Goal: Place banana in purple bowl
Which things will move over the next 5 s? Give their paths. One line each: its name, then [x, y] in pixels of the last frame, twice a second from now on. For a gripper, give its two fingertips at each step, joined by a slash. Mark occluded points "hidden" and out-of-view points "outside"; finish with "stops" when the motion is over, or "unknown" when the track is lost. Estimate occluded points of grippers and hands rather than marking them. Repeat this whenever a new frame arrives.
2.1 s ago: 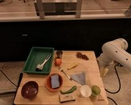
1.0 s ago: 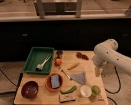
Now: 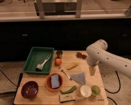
robot's right gripper: [91, 75]/[86, 61] [88, 73]/[84, 60] [86, 73]/[82, 60] [84, 72]/[80, 59] [82, 71]/[79, 59] [81, 71]/[79, 59] [80, 71]/[78, 59] [79, 71]/[78, 60] [78, 71]/[77, 60] [76, 72]/[76, 61] [75, 72]/[75, 61]

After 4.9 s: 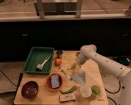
yellow banana: [73, 66] [73, 66] [73, 66] [73, 66] [73, 66] [72, 67] [72, 66] [71, 66] [69, 67] [68, 68] [67, 70]
robot's right gripper: [75, 72]/[75, 61] [74, 72]/[74, 61] [74, 72]/[74, 62] [74, 72]/[74, 62] [74, 72]/[74, 63] [74, 69]/[74, 65] [74, 65]/[74, 65] [72, 66]/[72, 65] [70, 67]/[69, 67] [70, 69]/[69, 67] [69, 70]/[68, 68]

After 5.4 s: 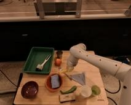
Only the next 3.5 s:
yellow banana: [66, 70] [66, 71] [66, 71] [67, 74] [67, 74] stops
robot's right gripper: [68, 70]/[67, 69] [68, 72]/[66, 68] [68, 75]/[65, 66] [67, 73]/[65, 68] [68, 74]/[65, 68] [70, 76]/[64, 64] [70, 77]/[64, 66] [69, 77]/[66, 69]

